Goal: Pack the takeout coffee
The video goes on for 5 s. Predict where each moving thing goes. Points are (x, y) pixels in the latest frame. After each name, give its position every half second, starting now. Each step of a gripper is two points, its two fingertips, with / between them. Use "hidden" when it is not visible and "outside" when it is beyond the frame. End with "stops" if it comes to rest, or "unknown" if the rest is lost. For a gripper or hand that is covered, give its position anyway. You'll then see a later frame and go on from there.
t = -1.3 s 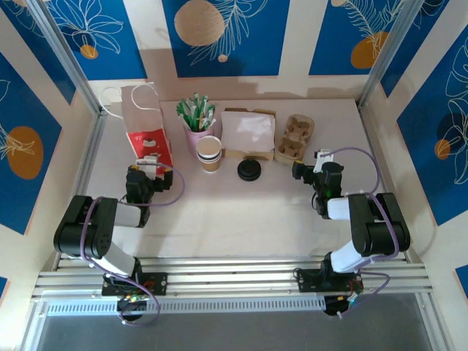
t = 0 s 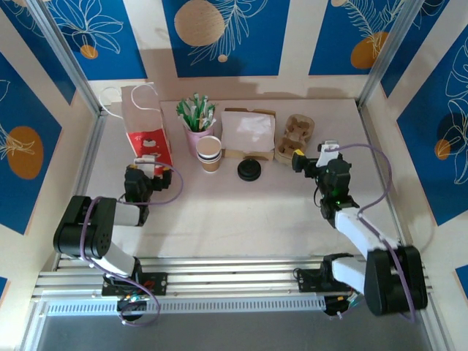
black paper cup: (209, 151) (209, 151) (209, 151) (209, 151) (209, 151) (210, 151) (210, 148) (208, 145) (203, 125) (202, 143) (210, 196)
robot's left gripper: (140, 165)/(165, 167) (118, 146)/(143, 136) (162, 156)/(184, 147) (182, 159)/(203, 153) (190, 152)/(205, 149) (198, 149)/(200, 149) (198, 147)/(198, 147) (195, 143)/(195, 143) (194, 133)/(194, 133) (182, 138)/(182, 138) (198, 195)/(198, 195)
robot's right gripper: (299, 151)/(325, 151) (295, 136)/(317, 143) (263, 156)/(289, 154) (259, 171)/(285, 164) (257, 185)/(283, 174) (259, 186)/(285, 174) (261, 186)/(287, 174) (258, 187)/(284, 175) (250, 190)/(274, 177) (255, 181)/(281, 174) (254, 172)/(279, 170)

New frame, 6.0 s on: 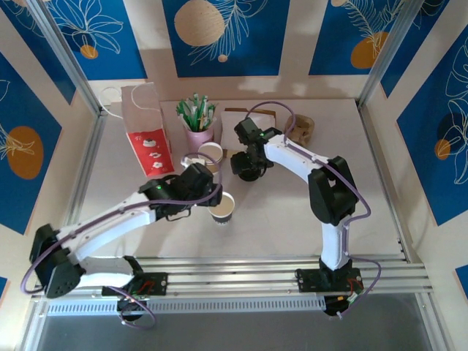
black plastic lid: (249, 169) (249, 169) (249, 169) (249, 169) (248, 167) (242, 172) (233, 183) (224, 195) (221, 203) stops
robot's left gripper: (188, 188)/(216, 191) (136, 172)/(169, 175) (139, 177)/(170, 185) (143, 177)/(173, 185) (146, 177)/(175, 187) (147, 178)/(177, 188) (148, 178)/(177, 189) (145, 177)/(174, 187) stops
robot's right gripper: (240, 169)/(261, 164) (239, 170)/(260, 163) (239, 172)/(259, 165) (241, 172)/(259, 165) (242, 171)/(257, 165) (244, 165)/(259, 160) (238, 172)/(253, 165) (223, 201)/(236, 191) (218, 209)/(231, 199) stops

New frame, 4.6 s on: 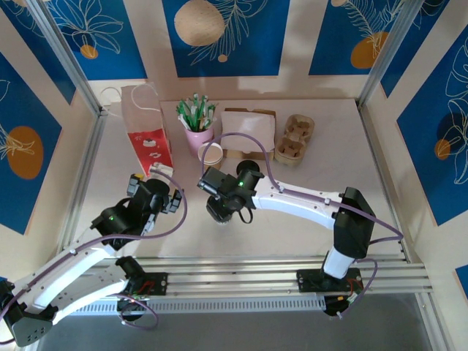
robot's left gripper: (144, 177)/(174, 186) (144, 177)/(174, 187) (144, 177)/(174, 187) (144, 177)/(174, 187) (144, 177)/(174, 187) (145, 178)/(175, 187) (146, 178)/(175, 188) (151, 181)/(177, 191) stops

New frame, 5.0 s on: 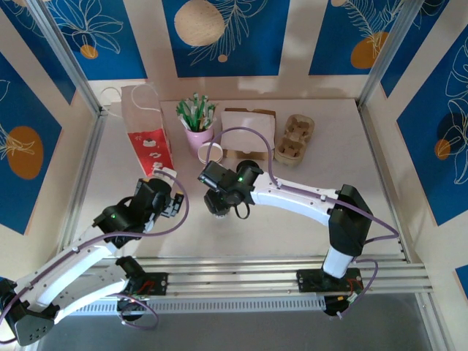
robot's left gripper: (152, 183)/(176, 192) (152, 183)/(176, 193) (152, 184)/(177, 193) (152, 183)/(177, 193) (152, 183)/(177, 194) (161, 185)/(186, 194) (177, 194)/(198, 196) (177, 196)/(198, 196) (177, 199)/(198, 198) stops
robot's right gripper: (215, 203)/(230, 195) (215, 203)/(231, 194) (215, 202)/(231, 194) (218, 201)/(234, 193) (219, 200)/(235, 192) (219, 200)/(234, 192) (218, 199)/(234, 191) (218, 199)/(235, 190) (220, 200)/(238, 190) (220, 200)/(239, 189) (217, 195)/(236, 183)

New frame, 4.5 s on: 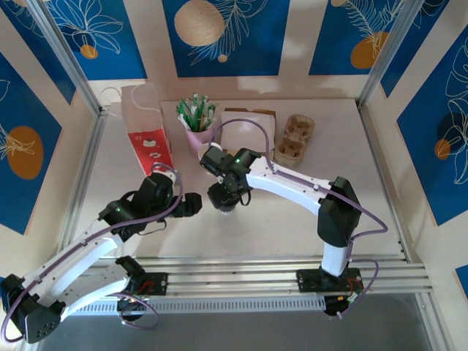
robot's left gripper: (177, 201)/(198, 200) (177, 202)/(198, 200) (179, 207)/(198, 204) (175, 207)/(195, 203) (174, 208)/(194, 204) (177, 208)/(196, 204) (184, 207)/(202, 201) (189, 203)/(207, 196) (192, 200)/(209, 193) (192, 190)/(206, 181) (196, 197)/(207, 190)

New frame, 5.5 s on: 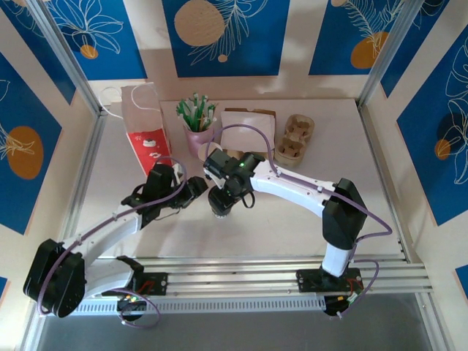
robot's left gripper: (198, 194)/(207, 186) (198, 200)/(207, 193) (199, 199)/(207, 192) (203, 199)/(207, 195) (201, 200)/(206, 196) (194, 204)/(206, 196) (194, 197)/(207, 189) (195, 205)/(208, 197) (195, 207)/(210, 200) (199, 209)/(214, 203) (202, 207)/(216, 201)
robot's right gripper: (220, 206)/(234, 194) (219, 207)/(233, 195) (218, 207)/(233, 194) (218, 207)/(232, 194) (218, 207)/(232, 195) (218, 206)/(232, 195) (217, 205)/(231, 193) (230, 190)/(247, 183) (235, 197)/(251, 196) stops

